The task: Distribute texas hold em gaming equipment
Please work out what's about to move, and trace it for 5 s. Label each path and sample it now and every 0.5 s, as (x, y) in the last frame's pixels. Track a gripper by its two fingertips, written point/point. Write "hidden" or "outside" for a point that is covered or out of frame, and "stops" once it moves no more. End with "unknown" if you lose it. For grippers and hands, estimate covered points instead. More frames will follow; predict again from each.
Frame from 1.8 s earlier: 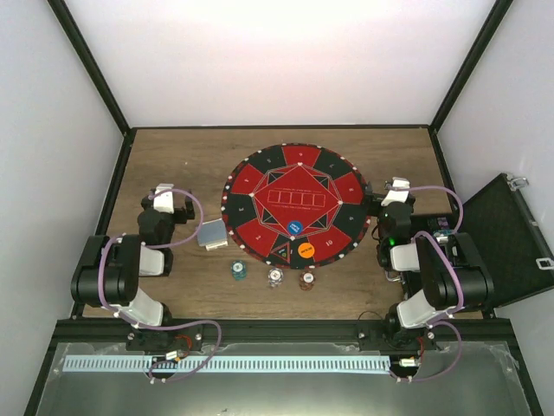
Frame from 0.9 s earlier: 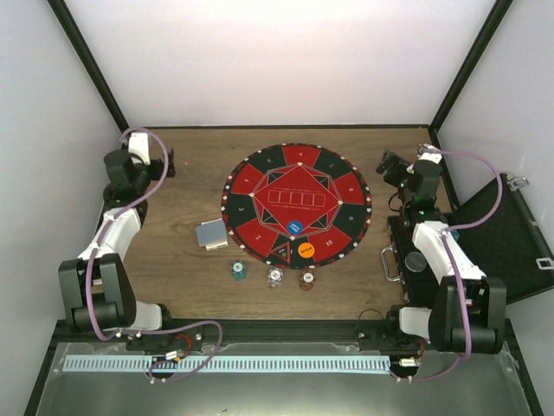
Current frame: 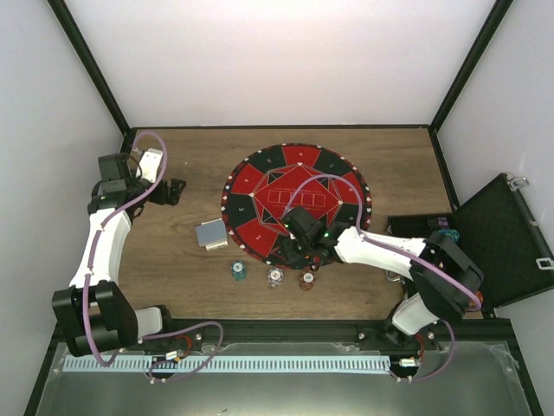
black triangular all-in marker: (282, 252) hidden hidden hidden (260, 234) (256, 231) (246, 217) (241, 208) stops
robot's right gripper: (281, 248)/(297, 242) (281, 255)/(295, 249) (276, 255)/(286, 250) (260, 238)/(268, 234) (256, 237)/(272, 228) (258, 241)/(268, 234) (245, 220)/(252, 215) (252, 218)/(265, 209) (284, 230)/(302, 222) (289, 233)/(303, 227) (293, 212)/(302, 209)

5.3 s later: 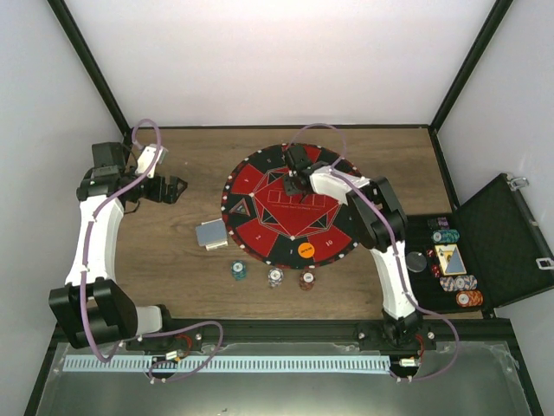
orange big blind button: (306, 250) (306, 250) (306, 250) hidden hidden hidden (343, 238) hidden hidden hidden hidden
robot's left gripper: (159, 176)/(186, 185) (159, 177)/(186, 186) (160, 178)/(187, 187) (159, 177)/(186, 186) (159, 178)/(186, 188) (156, 174)/(184, 185) (156, 175)/(184, 186) (150, 176)/(180, 186) (147, 176)/(177, 185) stops
robot's right gripper: (291, 185)/(299, 182) (298, 163)/(307, 161) (294, 187)/(310, 182) (295, 249)/(306, 244) (298, 252)/(308, 248) (316, 241)/(323, 239) (329, 230)/(338, 228) (236, 252)/(260, 236) (229, 271)/(248, 256) (231, 271)/(244, 259) (231, 271)/(241, 262)

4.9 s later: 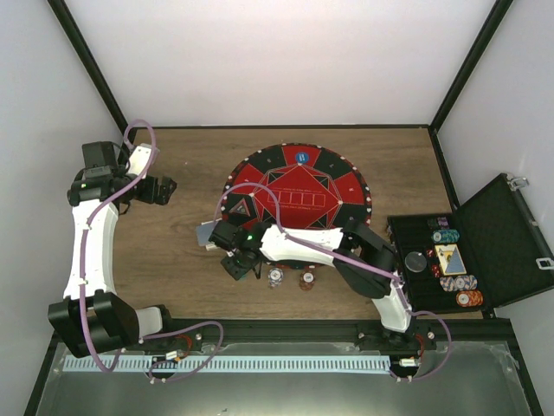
robot's right gripper: (231, 271)/(241, 261) (232, 266)/(242, 257) (247, 206)/(259, 201) (256, 218)/(266, 213) (251, 220)/(262, 215) (238, 227)/(259, 213) (225, 271)/(242, 255) (231, 271)/(243, 259) (231, 269)/(240, 261) (233, 270)/(242, 261) (241, 243)/(250, 237)

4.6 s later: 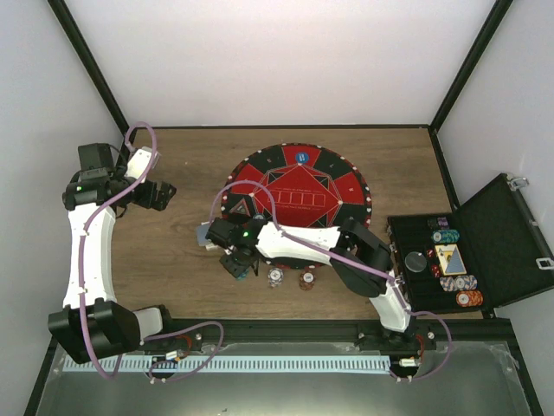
robot's right gripper: (232, 266)/(241, 258) (262, 209)/(263, 209) (299, 175)/(299, 175) (286, 186)/(289, 185) (245, 234)/(264, 221) (250, 246)/(267, 235) (256, 249)/(267, 241) (260, 243)/(264, 240) (252, 245)/(264, 236) stops

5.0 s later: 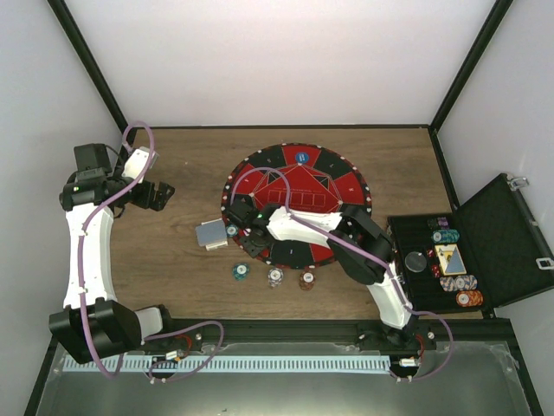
teal poker chip: hidden hidden hidden (303, 201) hidden hidden hidden hidden hidden (312, 163) (312, 163)
robot's right gripper: (252, 247)/(264, 238) (258, 240)/(268, 233) (294, 198)/(303, 195) (310, 166)/(321, 164) (294, 187)/(313, 183) (296, 215)/(312, 211) (302, 197)/(309, 195) (310, 168)/(316, 168) (297, 176)/(314, 173) (238, 224)/(252, 215) (235, 270)/(253, 254)

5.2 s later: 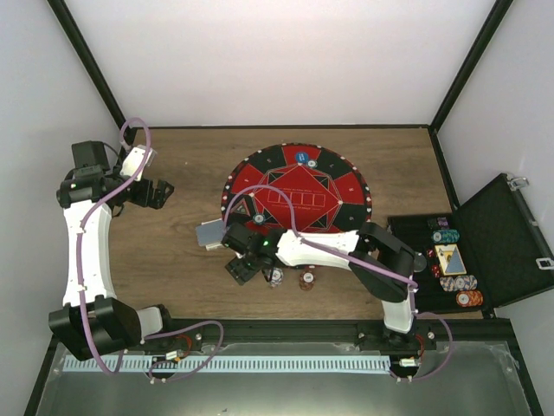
robot's right gripper: (233, 274)/(250, 258) (235, 278)/(247, 265) (233, 274)/(244, 263) (234, 273)/(243, 264) (237, 269)/(246, 259) (293, 232)/(305, 227) (320, 243)/(332, 240) (315, 239)/(334, 235) (252, 249)/(270, 238) (238, 234)/(251, 226) (244, 257)/(260, 245)

